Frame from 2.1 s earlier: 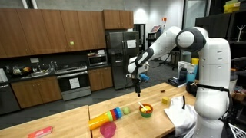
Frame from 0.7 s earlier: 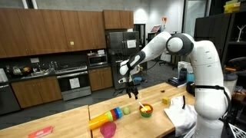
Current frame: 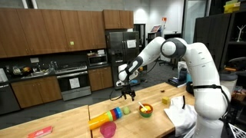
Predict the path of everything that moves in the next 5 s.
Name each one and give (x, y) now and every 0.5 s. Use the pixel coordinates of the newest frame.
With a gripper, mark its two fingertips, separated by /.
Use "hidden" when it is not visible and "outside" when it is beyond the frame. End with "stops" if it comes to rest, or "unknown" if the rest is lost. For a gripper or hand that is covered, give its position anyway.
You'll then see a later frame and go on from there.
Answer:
gripper: (126, 99)/(133, 101) (124, 101)/(130, 103) (124, 102)/(131, 104) (124, 102)/(130, 104) (124, 102)/(130, 104) (121, 105)/(128, 107) (117, 108)/(123, 111) (117, 111)/(121, 115) (117, 113)/(120, 116) (116, 112)/(120, 116) (118, 112)/(123, 115)

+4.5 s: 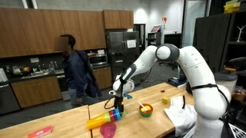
light green ball: (123, 113) (125, 113) (126, 113) (126, 114) (125, 114) (124, 114) (122, 111) (121, 107) (125, 103) (133, 102) (142, 102)
gripper: (116, 112)/(120, 116) (118, 112)/(122, 115) (123, 110)/(127, 114) (125, 111)/(129, 115) (126, 112)/(129, 115) (123, 112)/(125, 115) (120, 110)/(122, 112) (120, 105)/(123, 107) (125, 100)/(127, 103) (134, 99)/(136, 103) (143, 99)/(145, 104)

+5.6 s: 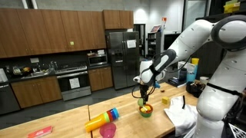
light green ball: (141, 102) (141, 100) (149, 94) (149, 93) (148, 93) (157, 90) (166, 87) (168, 87) stops
gripper: (142, 100)/(144, 104) (142, 97)/(143, 102) (152, 93)/(150, 96) (152, 93)/(150, 96) (151, 93)/(148, 95) (158, 90)/(154, 91) (170, 88)/(165, 88) stops

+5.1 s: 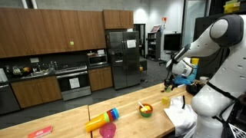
light green ball: (168, 89) (177, 98) (178, 99) (178, 101) (178, 105) stops
gripper: (171, 90)/(166, 90) (180, 100)/(175, 99) (181, 101)/(176, 99) (182, 102)/(177, 102) (181, 105)/(176, 106) (183, 106)/(176, 107) (183, 106)/(176, 106) (182, 100)/(175, 102) (172, 89)/(165, 92) (160, 86)/(154, 88) (160, 86)/(154, 88)

